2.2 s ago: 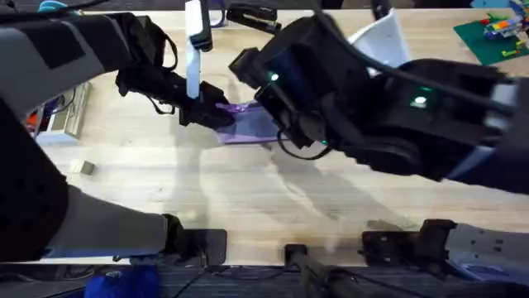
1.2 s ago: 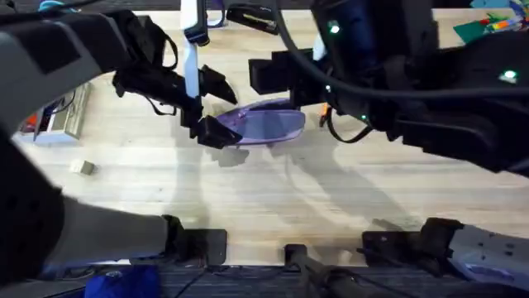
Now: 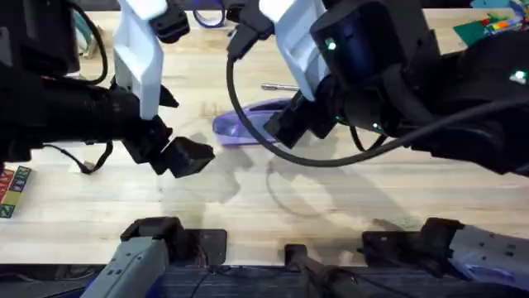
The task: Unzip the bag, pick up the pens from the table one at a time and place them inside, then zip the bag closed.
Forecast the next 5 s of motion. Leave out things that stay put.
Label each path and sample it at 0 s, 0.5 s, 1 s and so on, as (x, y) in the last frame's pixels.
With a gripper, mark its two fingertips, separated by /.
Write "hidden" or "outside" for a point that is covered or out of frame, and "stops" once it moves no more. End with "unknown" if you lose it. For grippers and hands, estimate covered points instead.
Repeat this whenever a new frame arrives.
robot's right gripper: (275, 112)/(308, 73) (277, 116)/(304, 71) (295, 133)/(312, 86) (306, 115)/(316, 68) (291, 113)/(287, 71) (279, 105)/(274, 60) (272, 84)/(272, 84) (272, 101)/(272, 101) (267, 104)/(267, 104) (263, 114)/(263, 114) (262, 119)/(262, 119)

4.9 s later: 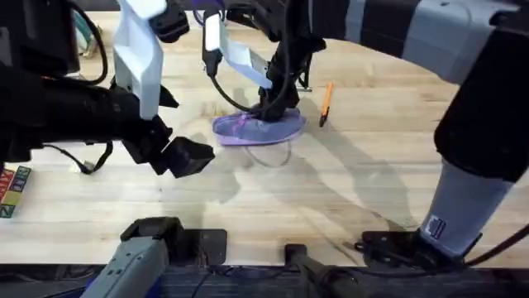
robot's right gripper: (262, 119)/(262, 119) (264, 134)/(259, 108) (264, 136)/(259, 106) (264, 136)/(261, 106) (282, 98)/(284, 60) (297, 53)/(317, 18) (299, 43)/(325, 16) (308, 29)/outside (315, 48)/(334, 15) (311, 63)/(318, 29) (302, 82)/(306, 51)

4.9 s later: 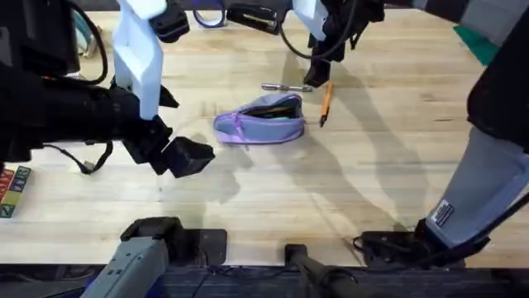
silver pen: (287, 88) (287, 88) (287, 88) (287, 87) (288, 79) (296, 52) (295, 59) (291, 73) (285, 92) (276, 107) (271, 114)
robot's right gripper: (303, 78)/(308, 47) (299, 87)/(301, 58) (293, 97)/(295, 69) (293, 88)/(293, 83) (293, 86)/(293, 85) (304, 59)/(304, 59) (326, 50)/(326, 50) (324, 70)/(324, 70) (303, 92)/(303, 92) (289, 109)/(289, 109) (280, 118)/(280, 118)

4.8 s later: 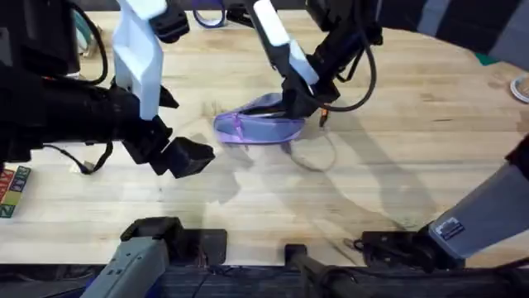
silver pen: (271, 114) hidden (266, 127) (266, 127) hidden hidden hidden hidden hidden hidden hidden
robot's right gripper: (284, 114)/(284, 114) (273, 119)/(273, 119) (279, 137)/(265, 106) (281, 133)/(269, 101) (294, 104)/(292, 68) (300, 91)/(316, 63) (316, 72)/(355, 66) (319, 59)/(355, 77) (321, 59)/(356, 77) (314, 84)/(346, 97) (312, 90)/(343, 103)

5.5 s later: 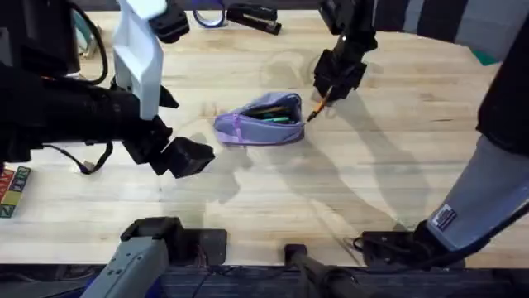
orange pen: (322, 103) (323, 103) (333, 67) (349, 57) (322, 78) (298, 89) (287, 91) (276, 101) (271, 111) (266, 121) (264, 123)
robot's right gripper: (326, 96)/(326, 96) (326, 95)/(326, 95) (331, 47)/(331, 47) (348, 45)/(348, 45) (310, 79)/(310, 79) (287, 87)/(287, 87) (283, 88)/(283, 88) (266, 100)/(266, 100) (264, 120)/(264, 120) (265, 130)/(261, 120) (269, 136)/(258, 110)

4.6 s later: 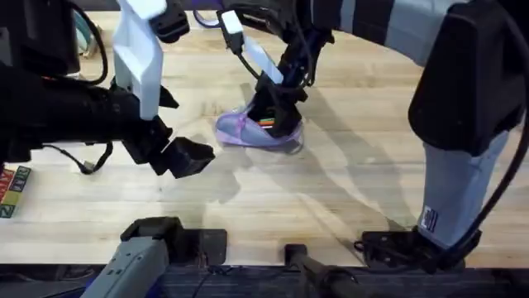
robot's left gripper: (179, 106)/(209, 144) (179, 106)/(209, 144) (179, 106)/(209, 144) (178, 106)/(208, 143) (167, 106)/(198, 143) (163, 108)/(191, 148) (156, 104)/(183, 148) (158, 97)/(184, 136) (171, 114)/(185, 162) (173, 115)/(183, 160) (171, 112)/(182, 157)
robot's right gripper: (268, 136)/(259, 114) (270, 134)/(259, 107) (274, 115)/(264, 75) (281, 106)/(280, 63) (284, 105)/(284, 61) (284, 105)/(284, 61) (284, 105)/(284, 61) (288, 103)/(289, 59) (289, 102)/(291, 58) (280, 103)/(292, 64) (245, 109)/(280, 91)

